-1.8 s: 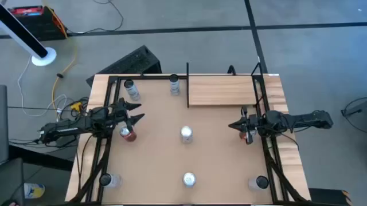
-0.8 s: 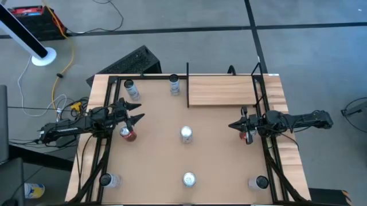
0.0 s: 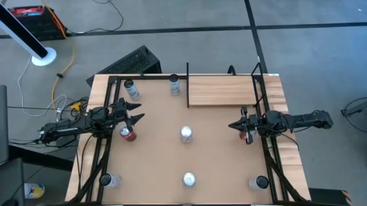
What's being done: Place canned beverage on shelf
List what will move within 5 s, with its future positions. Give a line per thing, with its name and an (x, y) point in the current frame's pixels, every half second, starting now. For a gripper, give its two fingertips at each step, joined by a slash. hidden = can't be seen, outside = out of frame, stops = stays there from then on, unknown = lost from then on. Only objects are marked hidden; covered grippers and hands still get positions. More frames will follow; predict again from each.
robot's left gripper: (142, 105)/(145, 114) (141, 105)/(145, 114) (142, 107)/(144, 113) (140, 102)/(142, 107) (142, 102)/(144, 108) (133, 104)/(137, 112) (130, 119)/(134, 128) (133, 124)/(135, 133) (126, 126)/(127, 136) (127, 126)/(128, 137) (125, 125)/(133, 130)
robot's right gripper: (228, 126)/(228, 125) (228, 126)/(228, 125) (229, 124)/(229, 123) (233, 113)/(233, 112) (227, 113)/(228, 111) (213, 120)/(213, 118) (204, 125)/(203, 122) stops

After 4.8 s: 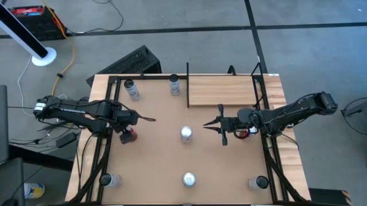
red soda can: (128, 134) (131, 134) (133, 133) (136, 133) (138, 129) (139, 125) (140, 124) (142, 119) stops
robot's left gripper: (125, 126)/(130, 135) (127, 124)/(136, 128) (125, 131)/(134, 136) (129, 125)/(137, 131) (132, 123)/(140, 128) (135, 119)/(143, 125) (135, 118)/(144, 123) (138, 113)/(145, 120) (138, 113)/(148, 121) (143, 105)/(146, 119) (144, 110)/(144, 124)

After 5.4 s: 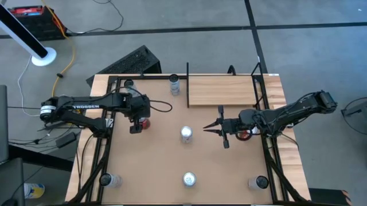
red soda can: (143, 121) (142, 121) (137, 123) (135, 131) (132, 138) (132, 138) (131, 140) (135, 141) stops
robot's left gripper: (144, 113)/(144, 127) (140, 115)/(143, 123) (133, 114)/(142, 117) (132, 111)/(144, 114) (133, 121)/(143, 127) (128, 131)/(140, 136) (128, 138)/(139, 141) (127, 141)/(138, 146) (127, 145)/(138, 150) stops

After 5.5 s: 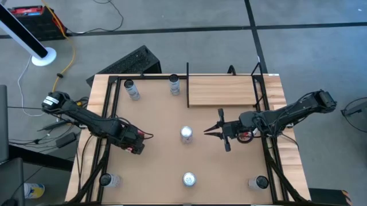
red soda can: (135, 141) (141, 142) (144, 141) (146, 140) (148, 139) (150, 138) (151, 138) stops
robot's left gripper: (127, 148)/(136, 152) (133, 145)/(142, 149) (136, 141)/(145, 145) (138, 137)/(147, 142) (139, 136)/(149, 141) (143, 137)/(153, 142) (143, 135)/(153, 140) (148, 135)/(155, 141) (151, 125)/(155, 137) (156, 120)/(158, 133) (155, 122)/(156, 136)

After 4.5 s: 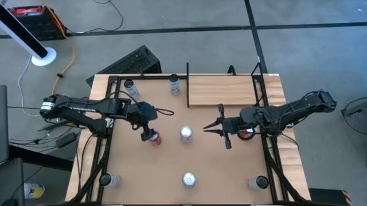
robot's left gripper: (156, 120)/(158, 133) (155, 122)/(156, 136) (155, 128)/(154, 142) (154, 130)/(154, 142) (153, 130)/(149, 140) (158, 135)/(150, 145) (157, 135)/(151, 146) stops

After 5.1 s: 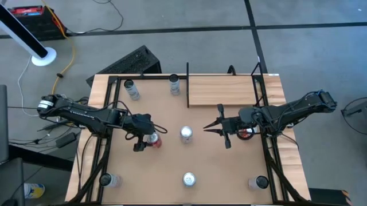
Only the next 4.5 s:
robot's left gripper: (156, 132)/(153, 146) (159, 124)/(159, 138) (147, 127)/(157, 132) (149, 133)/(160, 138) (148, 129)/(159, 134) (150, 130)/(162, 136) (150, 135)/(161, 142) (149, 136)/(158, 144) (150, 136)/(156, 145) (151, 136)/(151, 146)

